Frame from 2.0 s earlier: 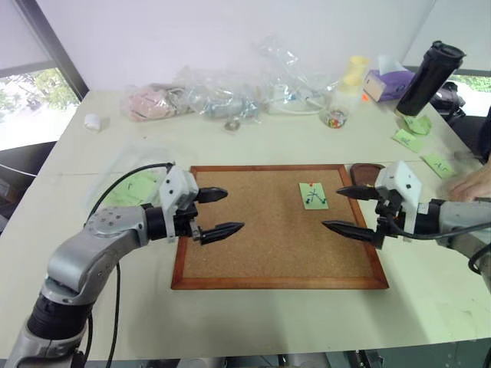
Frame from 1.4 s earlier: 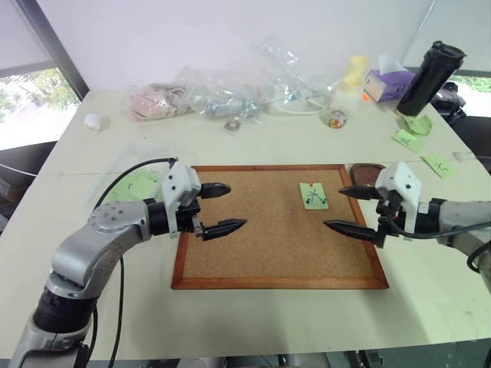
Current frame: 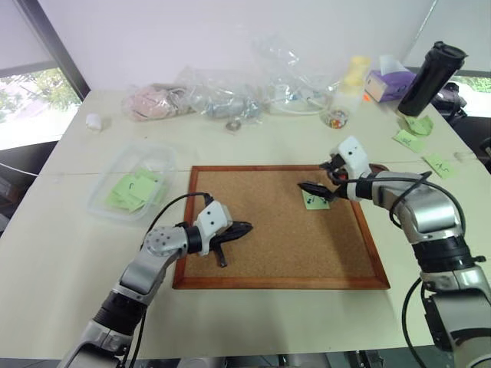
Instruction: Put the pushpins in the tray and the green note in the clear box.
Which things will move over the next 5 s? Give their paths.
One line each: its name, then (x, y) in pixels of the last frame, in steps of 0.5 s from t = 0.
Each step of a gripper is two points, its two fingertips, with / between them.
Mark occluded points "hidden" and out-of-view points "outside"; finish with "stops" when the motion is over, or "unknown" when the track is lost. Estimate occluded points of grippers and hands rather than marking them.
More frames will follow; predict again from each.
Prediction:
red pushpin: hidden hidden (313, 182) (332, 169) (374, 163) hidden hidden hidden hidden hidden hidden
right gripper: (319, 166)/(298, 184) (318, 174)/(303, 185) (312, 180)/(309, 181) (332, 166)/(330, 168) (375, 160)/(371, 162) (377, 161)/(365, 165) (380, 162)/(358, 168) (381, 163)/(355, 169) (367, 154)/(342, 166) (331, 192)/(315, 206) (323, 201)/(321, 203)

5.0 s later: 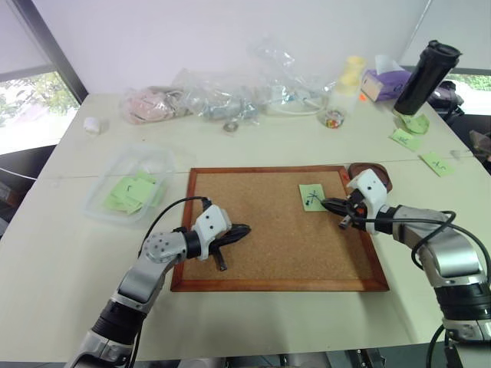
black pushpin: (324, 202) (336, 182) (382, 165) (382, 172) (381, 178) hidden hidden (381, 182) stops
black pushpin: (308, 202) (308, 204) (308, 204) (308, 204) (308, 204) (308, 204) (308, 204) (308, 204) (305, 194) (301, 190) (293, 199)
green note: (313, 198) (309, 196) (309, 196) (309, 196) (309, 196) (309, 196) (309, 196) (309, 196) (305, 187) (301, 181) (293, 191)
left gripper: (249, 227)/(251, 229) (249, 228)/(251, 230) (250, 228)/(252, 231) (250, 228)/(252, 231) (250, 228)/(252, 231) (250, 228)/(252, 231) (250, 228)/(252, 231) (250, 228)/(252, 231) (250, 229)/(251, 232) (249, 223)/(253, 228) (249, 189)/(265, 207)
right gripper: (323, 201)/(321, 203) (335, 179)/(333, 182) (383, 163)/(381, 164) (380, 155)/(368, 161) (378, 148)/(356, 157) (364, 154)/(339, 167) (336, 177)/(321, 187) (308, 200)/(303, 207) (304, 191)/(301, 196) (300, 187)/(298, 191) (292, 197)/(290, 202)

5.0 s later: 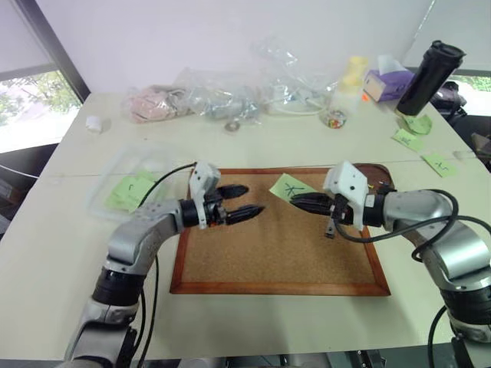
black pushpin: (293, 199) (289, 202) (279, 206) (279, 207) (342, 163) (369, 171) hidden (370, 179) (370, 179) hidden hidden
green note: (293, 191) (291, 192) (280, 194) (269, 197) (259, 198) (252, 209) (252, 213) (252, 213) (235, 196) (169, 151) (136, 188)
left gripper: (249, 189)/(265, 207) (260, 183)/(275, 189) (271, 187)/(282, 190) (262, 185)/(268, 186) (253, 185)/(257, 187) (250, 197)/(253, 198) (250, 201)/(253, 202) (250, 201)/(253, 202) (234, 184)/(237, 186) (164, 137)/(170, 140) (128, 173)/(143, 181)
right gripper: (292, 197)/(290, 202) (288, 199)/(286, 205) (278, 204)/(276, 209) (277, 205)/(276, 209) (341, 160)/(339, 163) (369, 168)/(366, 169) (379, 166)/(358, 168) (375, 158)/(351, 167) (324, 169)/(310, 198) (298, 184)/(288, 217) (292, 185)/(284, 220)

